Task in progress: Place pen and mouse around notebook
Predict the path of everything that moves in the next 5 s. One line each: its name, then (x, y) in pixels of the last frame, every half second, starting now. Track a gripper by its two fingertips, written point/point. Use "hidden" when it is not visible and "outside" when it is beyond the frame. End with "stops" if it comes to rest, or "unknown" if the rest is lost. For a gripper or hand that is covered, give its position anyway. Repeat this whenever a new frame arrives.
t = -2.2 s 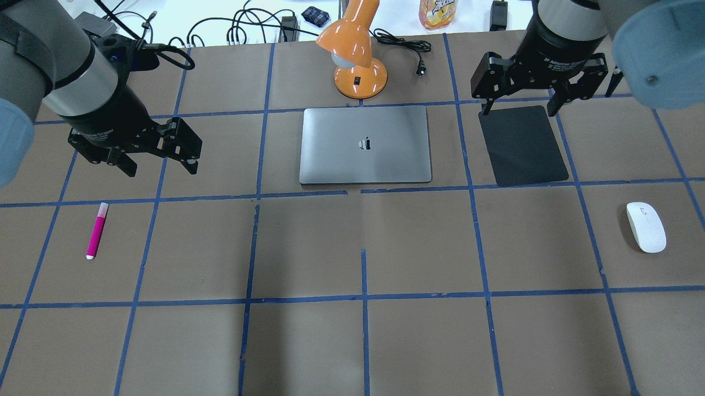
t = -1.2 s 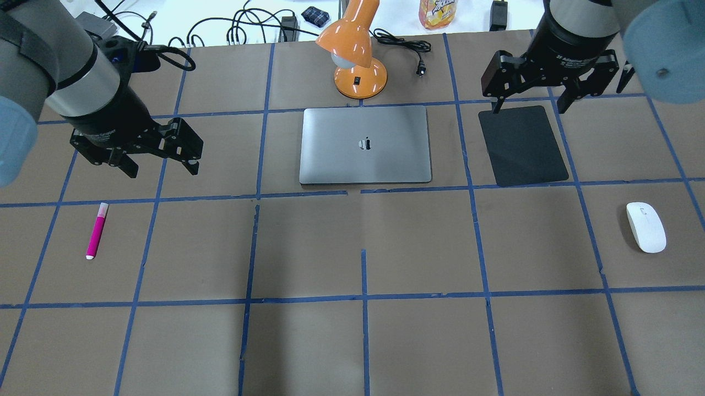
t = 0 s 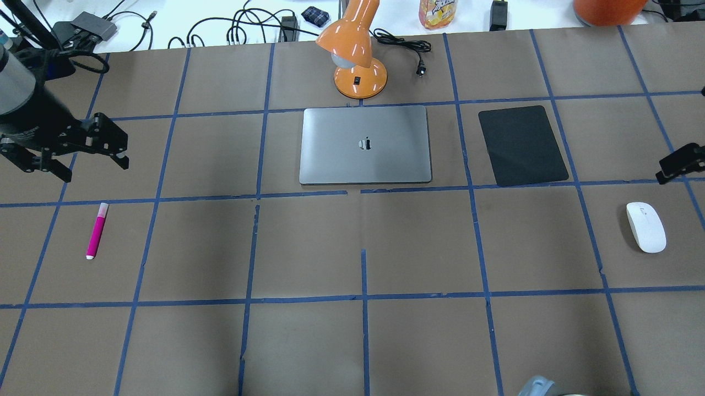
pink pen: (97, 231) (97, 231) (97, 231) (97, 231) (97, 231) (97, 231) (97, 231) (95, 225) (138, 212) (186, 198) (234, 185)
white computer mouse: (647, 227) (647, 227) (647, 227) (646, 227) (641, 215) (612, 184) (545, 144) (518, 137) stops
robot's left gripper: (71, 177)/(124, 166) (37, 197)/(83, 188) (37, 214)/(78, 209) (55, 223)/(93, 218) (71, 230)/(108, 224) (85, 232)/(109, 229) (93, 232)/(104, 230) (93, 228)/(100, 226) (117, 197)/(124, 195) (160, 190)/(167, 187) (227, 189)/(233, 184)
robot's right gripper: (661, 179)/outside (639, 212)/(682, 210) (627, 225)/(667, 223) (626, 228)/(660, 227) (632, 223)/(658, 223) (595, 178)/(622, 177) (518, 139)/(542, 138) (503, 137)/(527, 135) (504, 139)/(528, 138) (503, 134)/(540, 131) (517, 101)/(562, 101)

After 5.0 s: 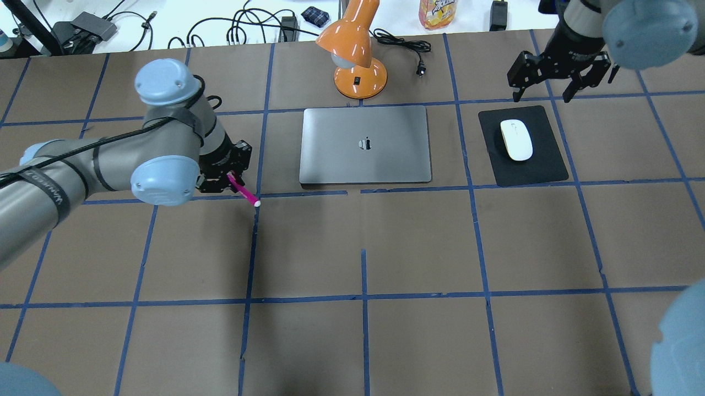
pink pen: (238, 184) (292, 195) (338, 206) (357, 212) (362, 215) stops
robot's left gripper: (234, 189)/(239, 184) (296, 198)/(300, 192) (337, 209)/(340, 203) (358, 217)/(359, 210) (361, 224)/(366, 204) (333, 210)/(352, 176) (271, 180)/(300, 151) (210, 150)/(252, 129) (183, 148)/(233, 136) (145, 167)/(199, 161) (129, 178)/(186, 173)
robot's right gripper: (517, 98)/(563, 99) (490, 86)/(550, 93) (473, 105)/(533, 110) (476, 108)/(536, 109) (484, 111)/(545, 110) stops

